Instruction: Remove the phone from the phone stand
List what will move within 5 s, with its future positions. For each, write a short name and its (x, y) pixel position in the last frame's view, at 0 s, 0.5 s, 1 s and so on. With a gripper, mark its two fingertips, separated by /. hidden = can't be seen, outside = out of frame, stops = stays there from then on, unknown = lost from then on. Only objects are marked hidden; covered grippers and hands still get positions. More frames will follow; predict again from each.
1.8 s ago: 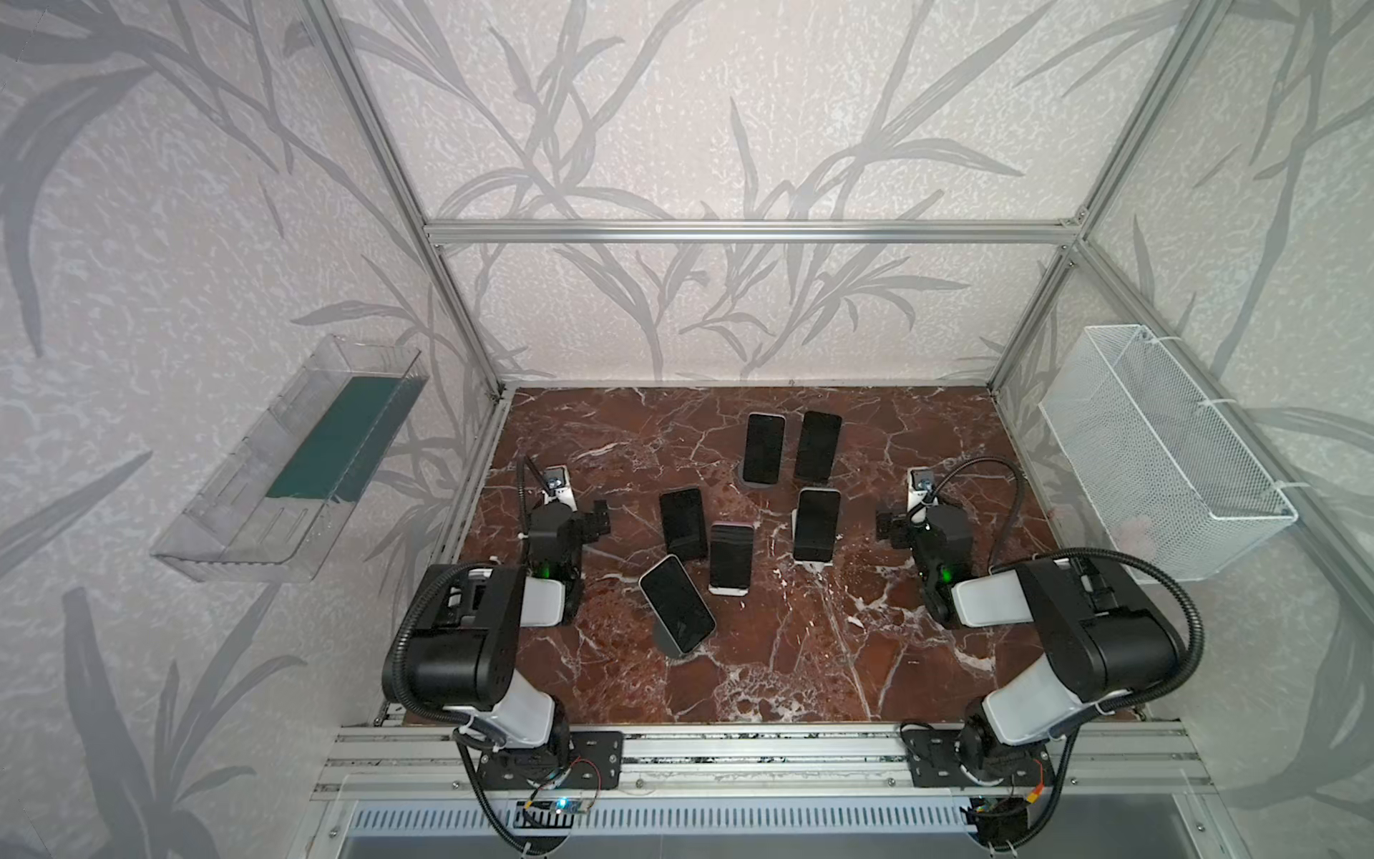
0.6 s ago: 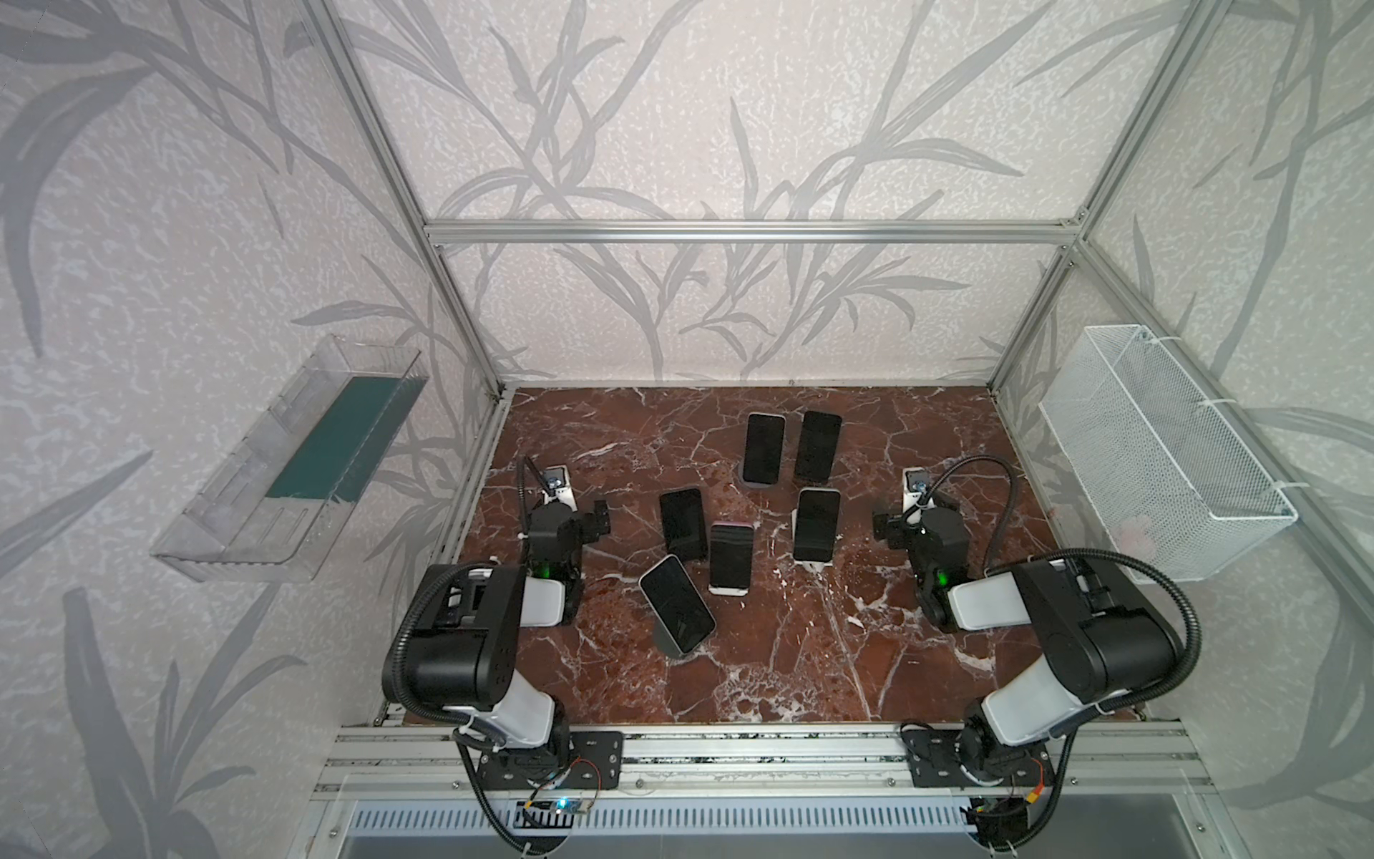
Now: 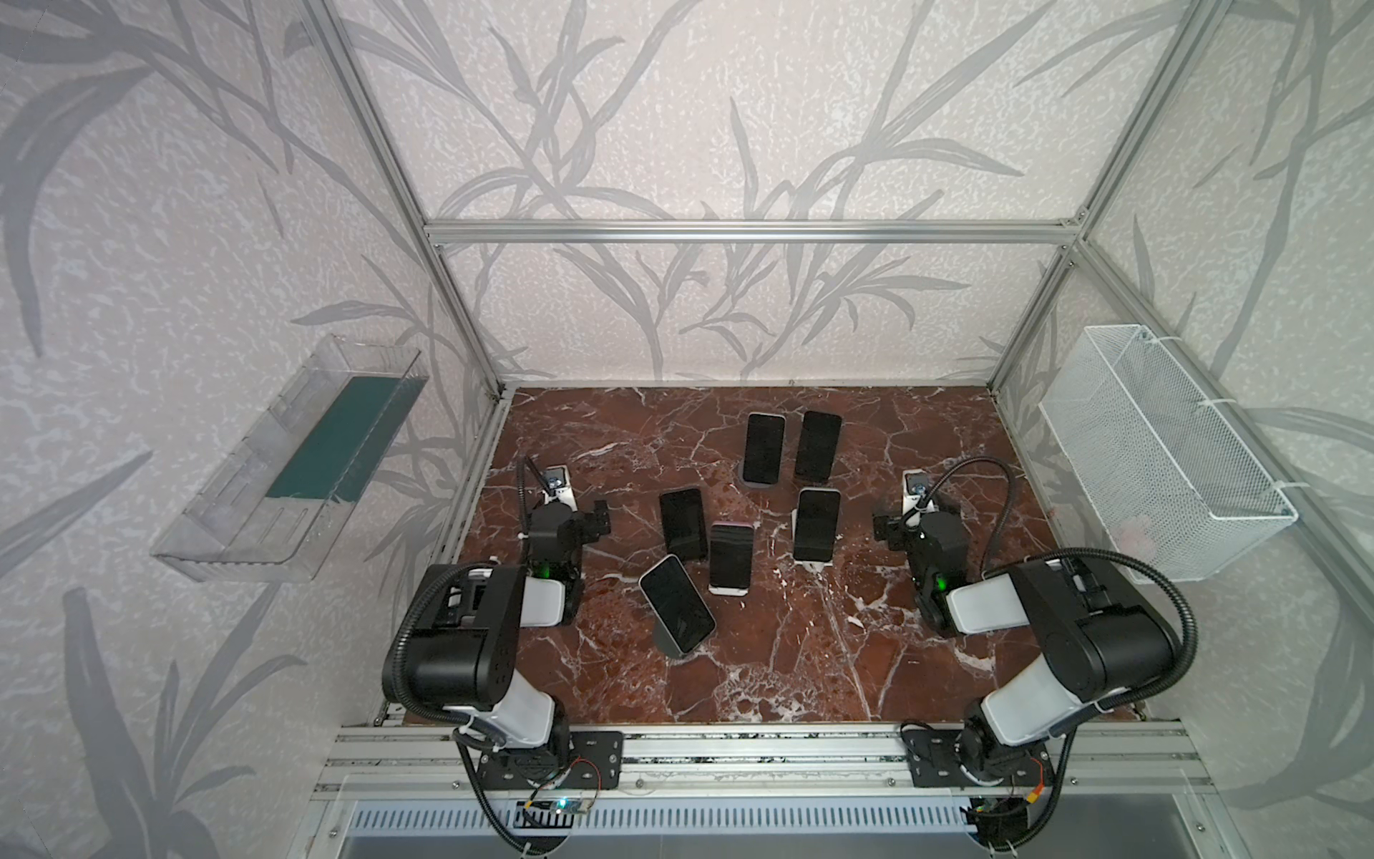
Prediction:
robot's left gripper: (542, 500)/(594, 494) (542, 500)/(595, 494) (542, 500)/(595, 494) (541, 501)/(593, 494) (539, 501)/(592, 494) (512, 432)/(572, 419) (524, 420)/(563, 387) (564, 379)/(587, 348) (540, 407)/(587, 379) (530, 416)/(568, 381) (537, 418)/(566, 381)
robot's right gripper: (882, 499)/(935, 495) (882, 498)/(936, 494) (882, 497)/(936, 493) (882, 499)/(935, 494) (882, 502)/(934, 497) (883, 497)/(937, 492) (939, 419)/(1001, 431) (942, 432)/(993, 460) (914, 458)/(956, 484) (923, 454)/(962, 483) (895, 458)/(923, 483)

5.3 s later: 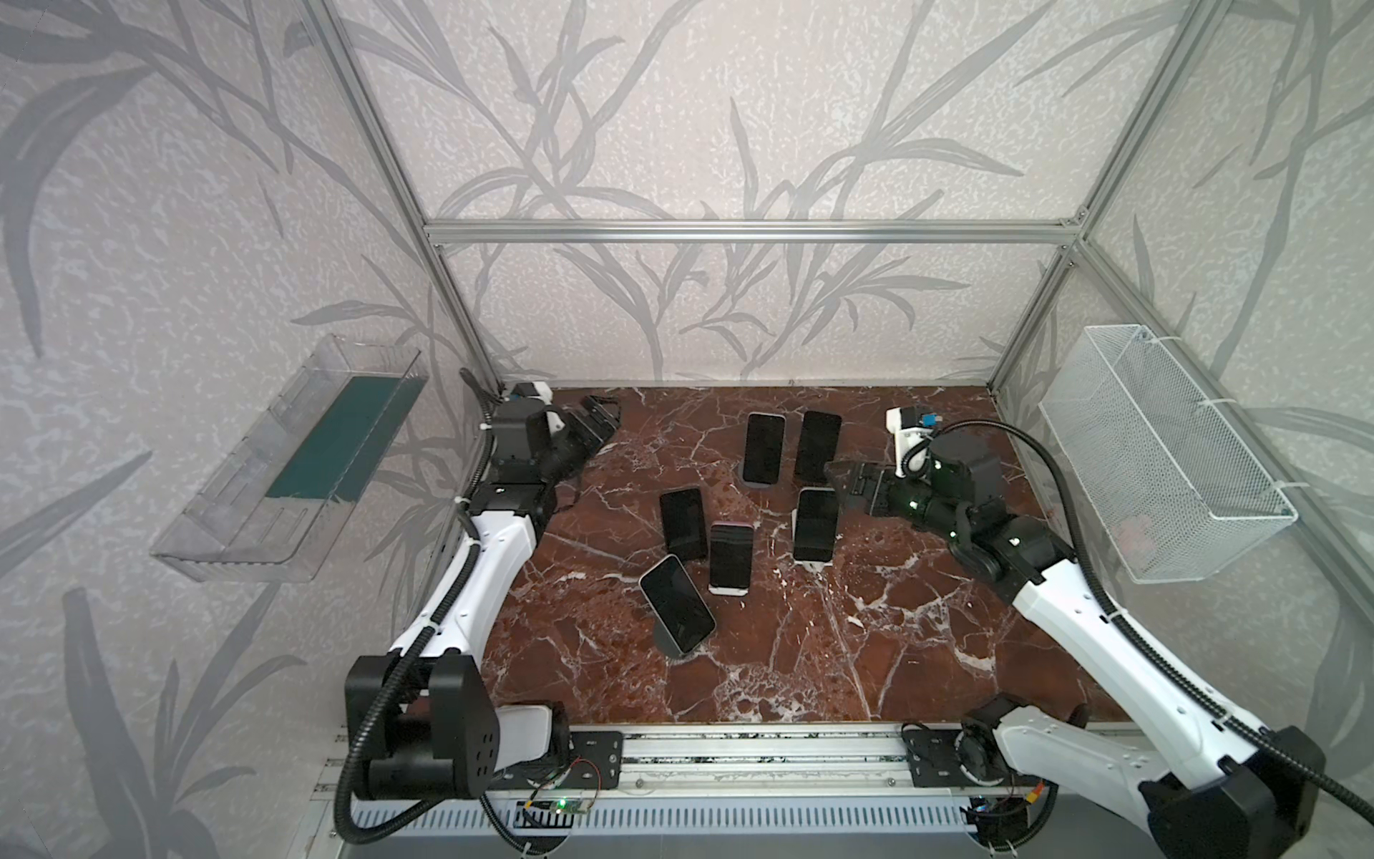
robot's right gripper: (827, 467)/(868, 470) (720, 541)/(766, 511) (655, 602)/(698, 557) (642, 592)/(687, 551) (641, 592)/(687, 552) (635, 585)/(683, 549) (636, 581)/(679, 549) (642, 587)/(688, 559) (644, 584)/(682, 562) stops

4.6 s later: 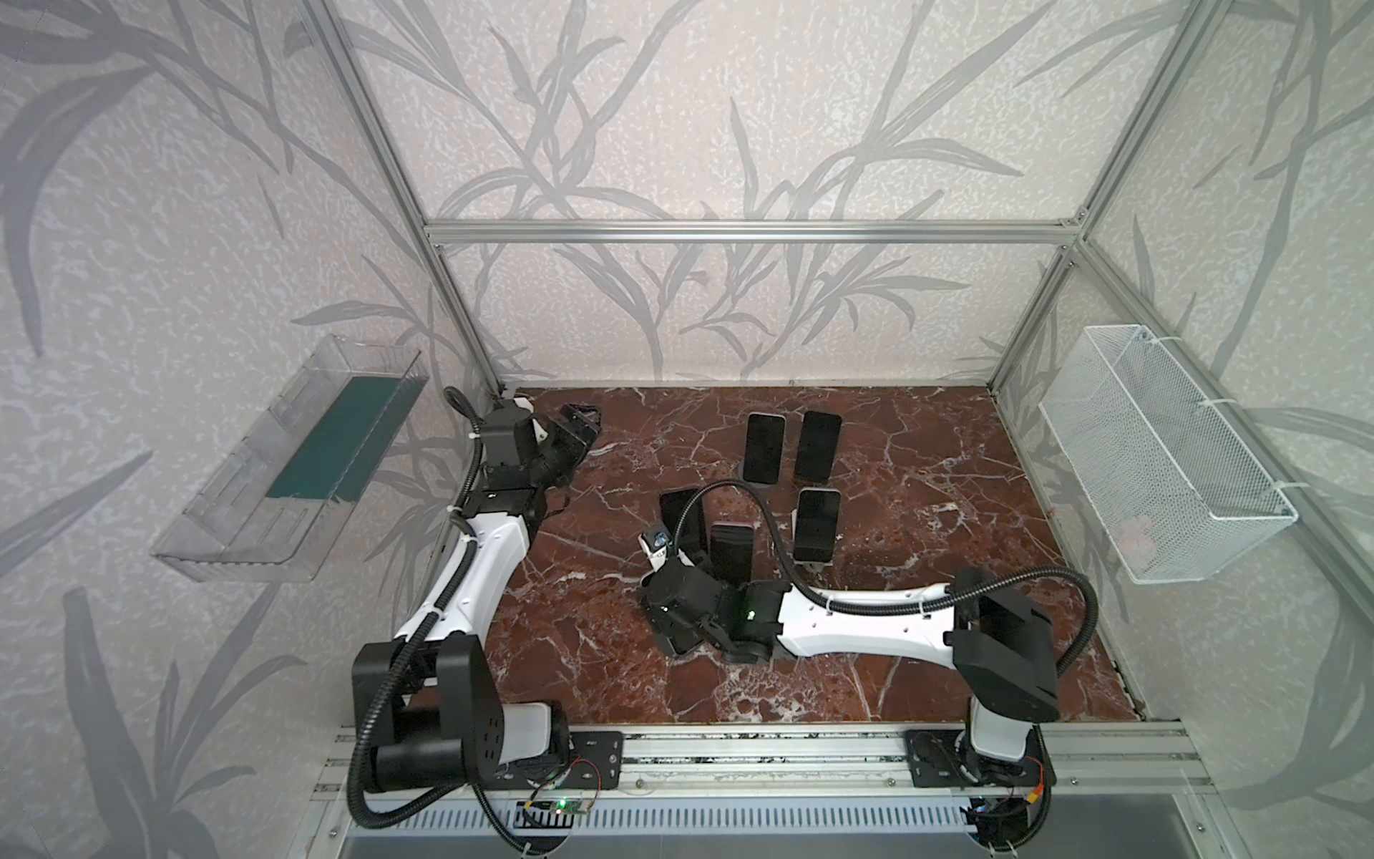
black phone with silver edge: (676, 603) (674, 596) (728, 553) (805, 506) (905, 489) (915, 491) (908, 479) (905, 475) (898, 482) stops
robot's left gripper: (579, 445)/(598, 409) (582, 440)/(600, 405) (606, 435)/(625, 403) (633, 427)/(654, 401) (718, 452)/(741, 437) (720, 458)/(748, 447) (686, 444)/(719, 433) (675, 439)/(706, 424) stops
robot's right gripper: (639, 590)/(676, 564) (636, 580)/(674, 552) (662, 545)/(703, 517) (787, 465)/(833, 451) (891, 452)/(938, 454) (900, 457)/(943, 460) (892, 441)/(931, 440) (880, 451)/(915, 449) (874, 460)/(907, 458) stops

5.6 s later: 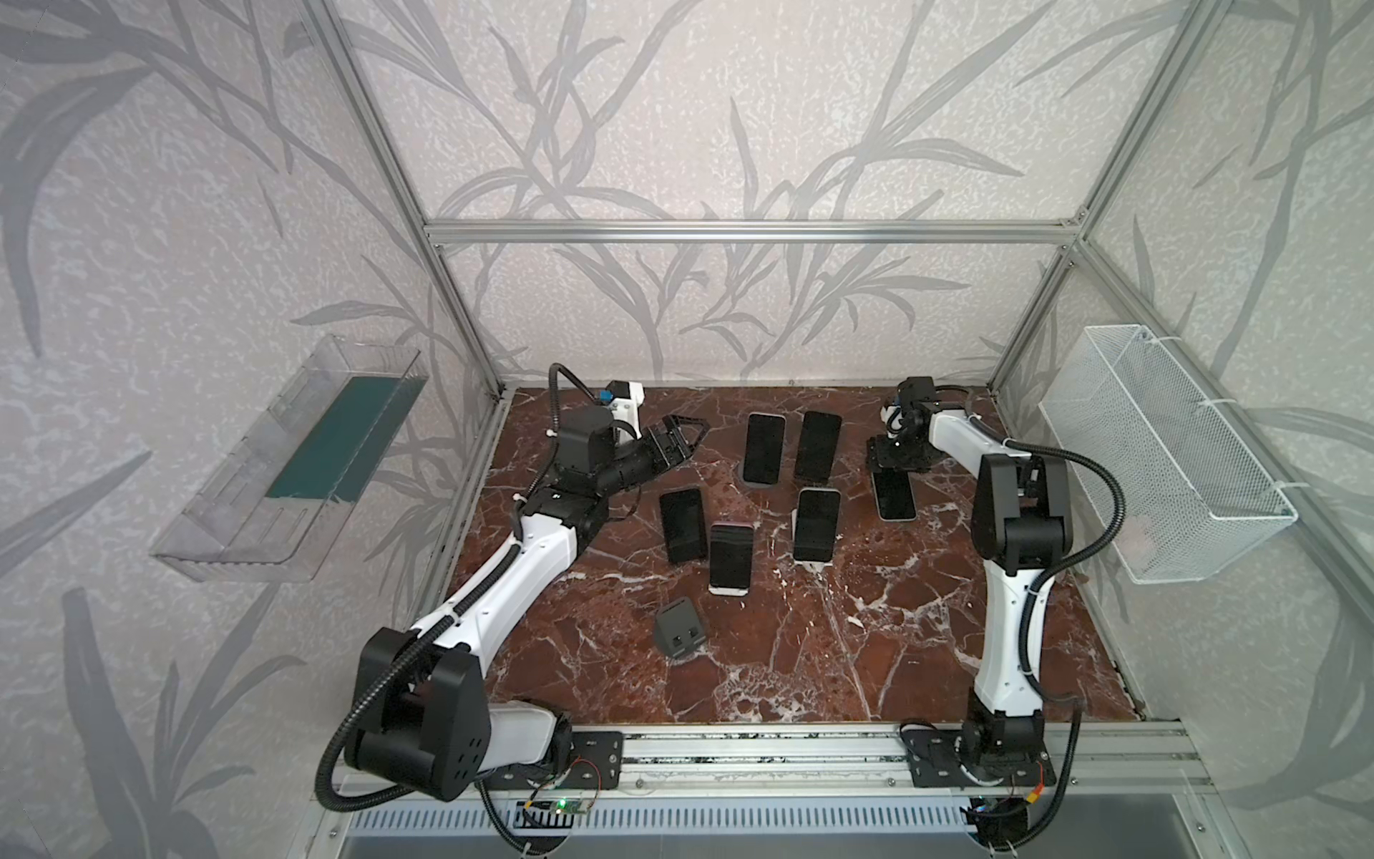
robot's left gripper: (681, 442)/(708, 424) (683, 440)/(708, 422) (684, 440)/(709, 421) (685, 439)/(708, 419) (656, 452)/(691, 432) (624, 569)/(675, 548) (649, 622)/(707, 597) (657, 628)/(712, 603) (645, 639)/(697, 618) (650, 629)/(687, 616) (636, 623)/(668, 612)
robot's right gripper: (865, 466)/(897, 467) (859, 464)/(890, 466) (853, 464)/(886, 468) (852, 463)/(886, 468) (857, 449)/(896, 456) (883, 445)/(928, 457) (875, 451)/(920, 463) stops

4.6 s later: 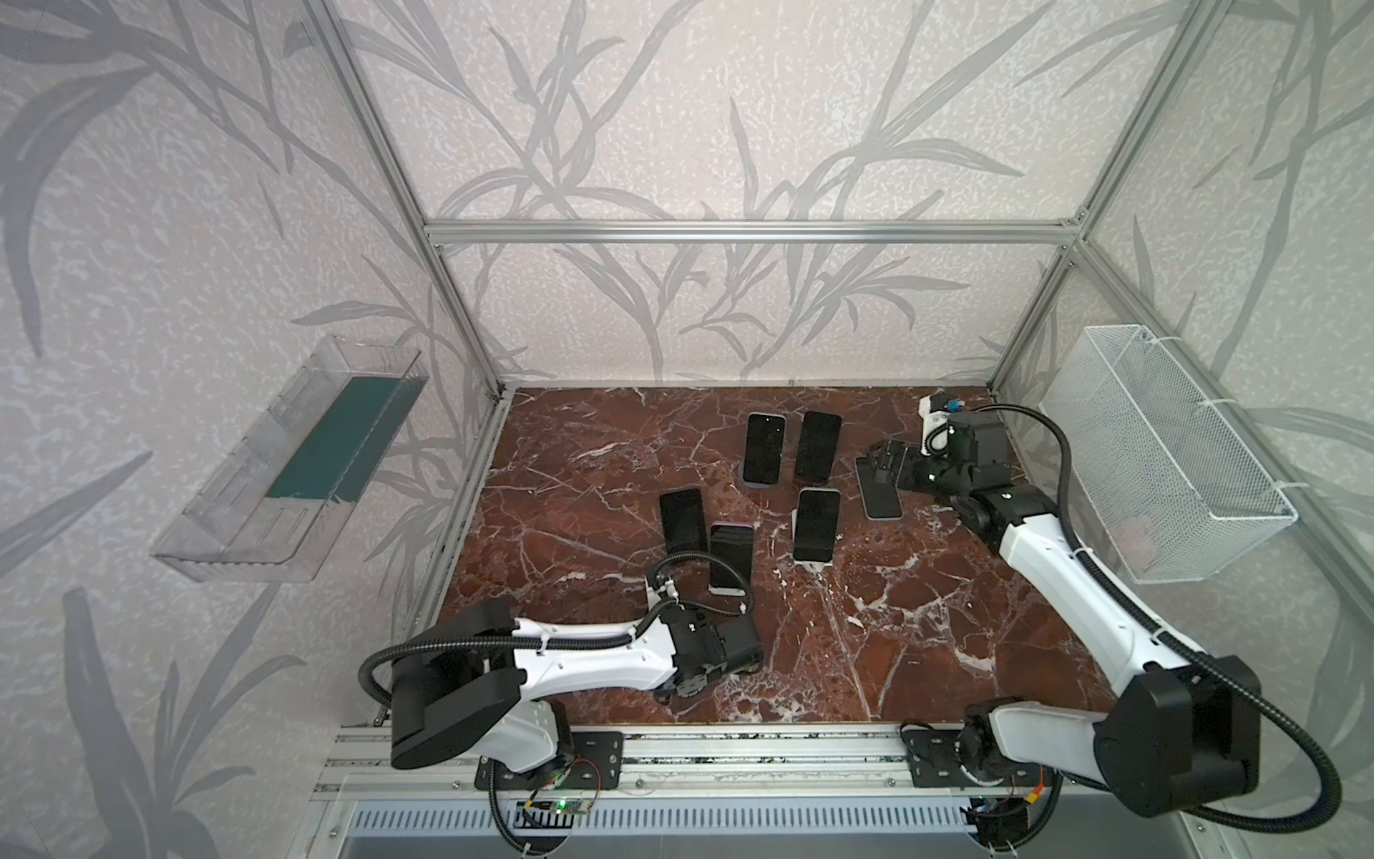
dark grey phone stand: hidden hidden hidden (597, 507) (611, 469) (612, 462) (610, 462) (610, 462) (610, 462) hidden hidden
robot's left gripper: (649, 626)/(680, 615) (633, 622)/(664, 610) (585, 602)/(615, 583) (566, 526)/(595, 508) (590, 459)/(617, 448) (593, 454)/(618, 445) (589, 466)/(628, 454) (573, 412)/(622, 391) (607, 440)/(650, 421) (633, 437)/(664, 413) (652, 438)/(679, 415)
robot's right gripper: (866, 451)/(910, 458) (868, 450)/(913, 458) (869, 450)/(914, 458) (870, 448)/(915, 456) (869, 448)/(914, 456) (869, 449)/(913, 456) (863, 452)/(907, 458) (844, 471)/(891, 471) (861, 487)/(909, 485) (827, 501)/(884, 499) (800, 502)/(856, 502)

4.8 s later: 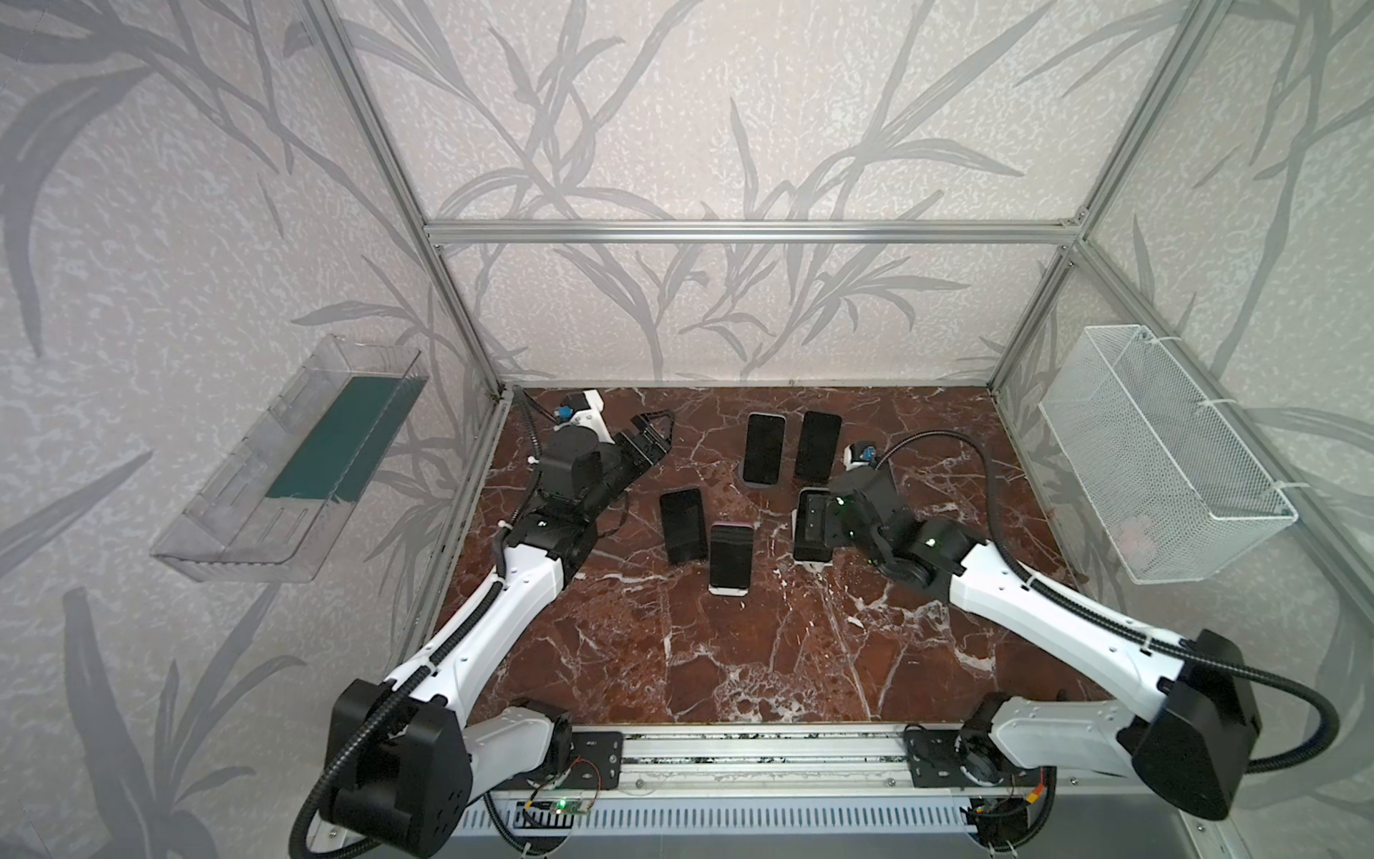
black phone: (816, 524) (816, 524) (816, 524) (816, 524) (816, 524) (816, 524) (816, 524) (822, 520) (864, 495) (918, 472) (935, 484)
robot's left gripper: (646, 438)/(674, 414) (655, 440)/(681, 417) (663, 446)/(690, 422) (666, 446)/(694, 424) (663, 444)/(690, 422) (661, 442)/(688, 420) (666, 439)/(691, 417) (672, 436)/(695, 416) (670, 442)/(697, 424) stops
robot's right gripper: (809, 504)/(866, 505) (789, 487)/(845, 487) (796, 486)/(849, 490) (795, 495)/(844, 499) (792, 493)/(836, 498) (795, 495)/(836, 498) (795, 496)/(834, 496) (797, 493)/(837, 490) (830, 466)/(873, 463) (899, 442)/(944, 443) (915, 457)/(957, 455)

